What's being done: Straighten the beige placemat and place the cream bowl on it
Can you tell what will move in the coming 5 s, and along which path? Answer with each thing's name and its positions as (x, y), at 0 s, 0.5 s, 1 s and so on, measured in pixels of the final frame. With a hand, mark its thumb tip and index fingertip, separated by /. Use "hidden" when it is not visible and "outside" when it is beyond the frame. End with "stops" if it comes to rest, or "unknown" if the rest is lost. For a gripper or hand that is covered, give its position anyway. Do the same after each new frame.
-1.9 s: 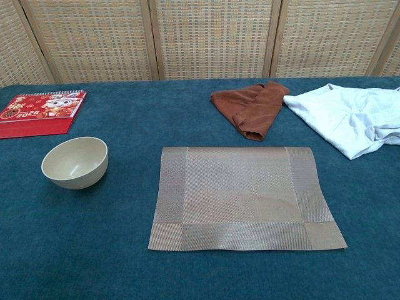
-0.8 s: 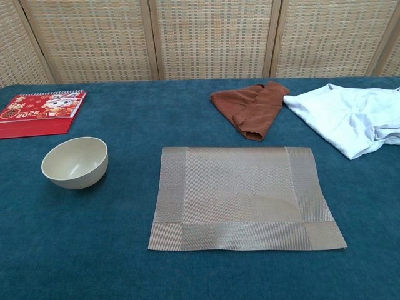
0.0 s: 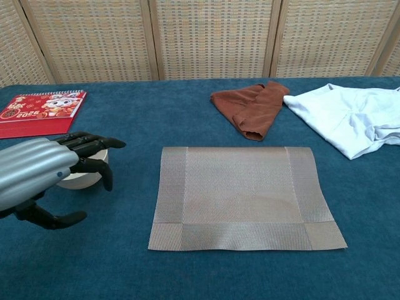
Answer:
beige placemat: (242, 199) (242, 199) (242, 199) (242, 199) (242, 199) (242, 198) (241, 196) (238, 169) (230, 153) (231, 164) (232, 167)
left robot hand: (86, 215)/(109, 190) (129, 234)/(154, 208) (143, 246)/(166, 222) (153, 245)/(173, 225) (156, 237)/(170, 225) (157, 216)/(163, 212) (164, 158)/(168, 153) (157, 93)/(161, 86) (146, 71)/(152, 60) (135, 75)/(152, 39) (91, 86)/(110, 32)

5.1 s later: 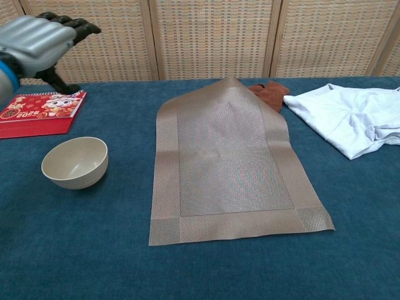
right robot hand: outside outside outside (381, 234)/(341, 164) (357, 234)/(326, 173) (336, 239)/(310, 185) (324, 232)/(303, 188) (322, 220)/(306, 193) (317, 220)/(314, 205) (318, 214)/(319, 205) (336, 206)/(339, 197)

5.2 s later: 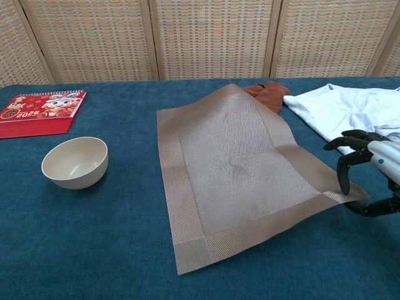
beige placemat: (239, 171) (283, 176) (312, 158) (317, 157) (317, 164) stops
left robot hand: outside outside outside outside outside outside outside (96, 108)/(124, 47) (151, 137)/(184, 86) (168, 158)/(203, 112) (178, 169)/(214, 126)
right robot hand: (344, 203)/(346, 194) (399, 156)/(399, 146) outside outside outside outside outside outside outside outside outside

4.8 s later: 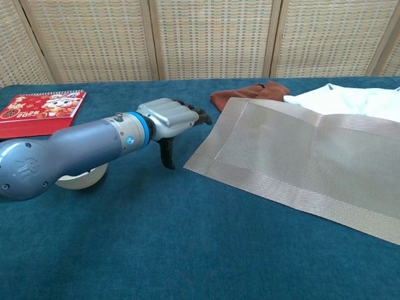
beige placemat: (317, 164) (317, 164) (318, 164) (319, 164) (312, 169) (294, 175) (262, 189) (249, 194) (241, 199) (233, 202) (226, 208)
left robot hand: (174, 168)/(211, 124) (187, 170)/(222, 130) (202, 165)/(232, 131) (210, 152)/(220, 144) (206, 139)/(214, 132) (186, 138)/(194, 130) (151, 137)/(159, 135) (138, 154)/(157, 138) (131, 177)/(172, 132) (113, 166)/(154, 111) (30, 156)/(65, 84)

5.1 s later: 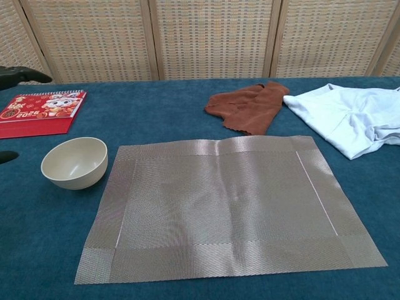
cream bowl: (75, 163) (75, 163) (75, 163) (76, 162) (88, 153) (127, 142) (188, 140) (214, 152) (216, 161) (209, 164) (209, 164)
left robot hand: (18, 154)/(51, 81) (12, 160)/(31, 99) (40, 172)/(64, 134) (57, 186)/(65, 166) (73, 176)/(77, 164) (105, 161)/(110, 150) (165, 159)/(170, 148) (191, 170)/(197, 160) (181, 174)/(196, 144) (100, 164)/(127, 103) (14, 157)/(40, 91)

